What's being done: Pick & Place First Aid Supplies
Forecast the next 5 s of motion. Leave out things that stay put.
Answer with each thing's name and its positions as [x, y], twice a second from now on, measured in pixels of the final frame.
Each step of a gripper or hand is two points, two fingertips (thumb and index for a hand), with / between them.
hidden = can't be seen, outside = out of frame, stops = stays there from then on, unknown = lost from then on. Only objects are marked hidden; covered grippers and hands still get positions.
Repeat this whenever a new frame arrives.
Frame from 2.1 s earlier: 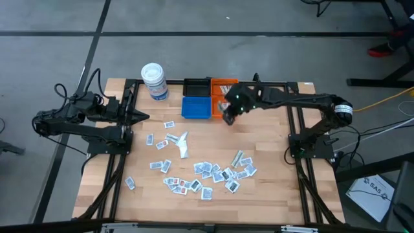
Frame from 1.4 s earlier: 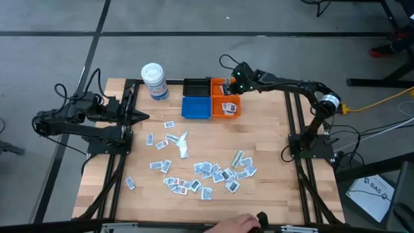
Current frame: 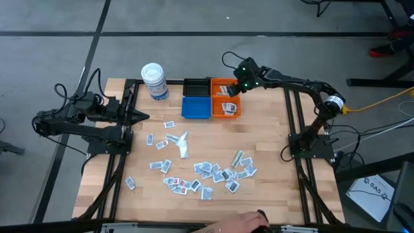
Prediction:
long green-striped packet: [237, 159] [237, 159] [237, 159] [237, 159] [237, 159] [237, 158] [235, 155] [234, 156] [231, 156] [223, 146] [213, 123]
human hand: [265, 227]/[266, 216] [259, 232]/[263, 230] outside outside outside outside outside outside outside outside outside
robot's right gripper: [227, 90]/[230, 88] [231, 104]/[234, 100] [230, 127]/[230, 122] [238, 147]/[236, 141] [238, 152]/[236, 147] [238, 155]/[236, 150] [236, 152]/[236, 151] [236, 152]/[236, 152] [234, 153]/[234, 153] [226, 143]/[226, 143] [219, 120]/[219, 120]

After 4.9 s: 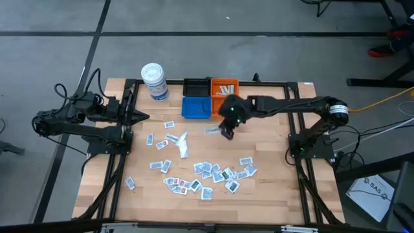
long green-striped packet: [213, 129] [217, 101] [225, 87] [230, 87] [224, 91] stops
robot's right gripper: [219, 126]/[219, 126] [222, 99]/[222, 99] [234, 89]/[234, 89] [233, 91]/[234, 91] [233, 89]/[235, 91] [225, 92]/[229, 93] [215, 107]/[218, 105] [212, 136]/[213, 132] [223, 160]/[222, 154] [229, 169]/[226, 163] [228, 173]/[224, 167]

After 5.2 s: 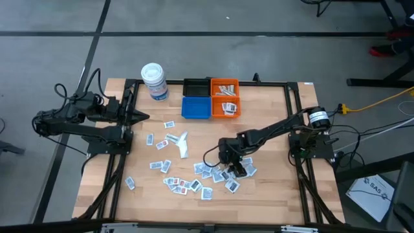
white packet with dark label: [225, 175] [226, 175] [226, 173] [226, 166] [228, 164] [228, 164] [228, 164] [228, 163] [224, 154] [220, 139] [220, 118]
small blue-printed packet: [230, 173] [231, 173] [230, 170] [229, 164] [231, 162] stops
robot's right gripper: [227, 174]/[224, 168] [226, 172]/[226, 170] [224, 169]/[224, 169] [226, 162]/[226, 162] [227, 161]/[227, 160] [228, 163]/[226, 157] [228, 160]/[227, 158] [227, 159]/[227, 159] [226, 152]/[226, 152] [223, 137]/[223, 137] [222, 114]/[222, 114]

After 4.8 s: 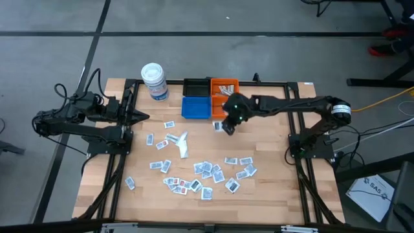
white packet with dark label: [218, 126] [222, 106] [229, 103] [229, 106] [230, 107] stops
robot's right gripper: [221, 123]/[221, 123] [225, 104]/[225, 104] [234, 101]/[234, 101] [234, 104]/[234, 104] [233, 105]/[235, 104] [230, 105]/[235, 102] [226, 113]/[229, 108] [226, 137]/[227, 131] [228, 150]/[228, 143] [227, 162]/[226, 155] [246, 166]/[245, 159]

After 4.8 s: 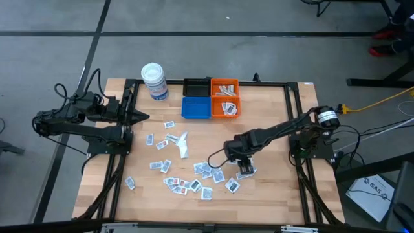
small blue-printed packet: [231, 161] [227, 160] [222, 159] [218, 158] [204, 151] [197, 148] stops
small blue-printed packet: [246, 161] [238, 161] [231, 161] [224, 161] [206, 156] [198, 154] [198, 154] [198, 154] [198, 154] [198, 154] hidden
small blue-printed packet: [242, 175] [242, 175] [242, 175] [242, 175] [242, 175] [242, 175] [242, 175] [242, 175] [225, 177] [205, 177] [199, 175]
blue-printed wipe packet: [250, 170] [250, 170] [250, 170] [250, 170] [250, 170] [250, 170] [250, 170] [249, 170] [230, 174] [209, 175] [201, 173]
small blue-printed packet: [230, 183] [230, 183] [230, 183] [230, 183] [230, 183] [230, 183] [230, 183] [230, 183] [227, 187] [223, 190] [223, 190]
blue-printed wipe packet: [218, 177] [218, 177] [218, 177] [218, 177] [218, 177] [218, 177] [218, 177] [218, 177] [210, 175] [195, 171] [186, 168]
small blue-printed packet: [214, 169] [214, 169] [214, 169] [214, 169] [214, 169] [214, 169] [214, 169] [214, 169] [210, 169] [202, 167] [197, 165]
blue-printed wipe packet: [206, 166] [206, 166] [206, 166] [206, 166] [205, 166] [203, 164] [203, 164] [203, 164] [202, 164] [200, 163] [199, 162]
blue-printed wipe packet: [206, 173] [206, 173] [206, 173] [206, 173] [206, 173] [206, 173] [206, 173] [206, 173] [203, 174] [196, 173] [191, 172]
robot's right gripper: [238, 165]/[236, 158] [250, 165]/[249, 161] [244, 164]/[244, 164] [227, 163]/[227, 162] [201, 155]/[201, 154] [215, 154]/[215, 152] [249, 169]/[249, 169] [250, 169]/[250, 168] [234, 175]/[234, 175] [204, 174]/[204, 173] [213, 177]/[213, 175]

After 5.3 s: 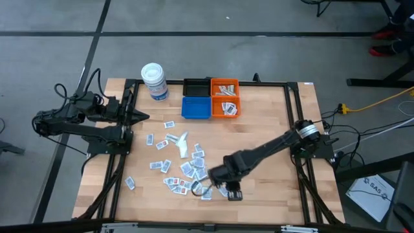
white packet with dark label: [229, 189] hidden hidden hidden hidden hidden hidden [235, 174] stops
small blue-printed packet: [223, 190] [222, 189] [221, 188] [220, 187] hidden hidden hidden [228, 173] stops
robot's right gripper: [229, 188]/[228, 182] [229, 188]/[228, 183] [229, 189]/[228, 183] [228, 185]/[227, 181] [233, 181]/[233, 179] [238, 178]/[238, 172] [235, 190]/[234, 183] [235, 188]/[234, 182] [234, 186]/[234, 180] [234, 181]/[234, 175] [234, 179]/[234, 179]

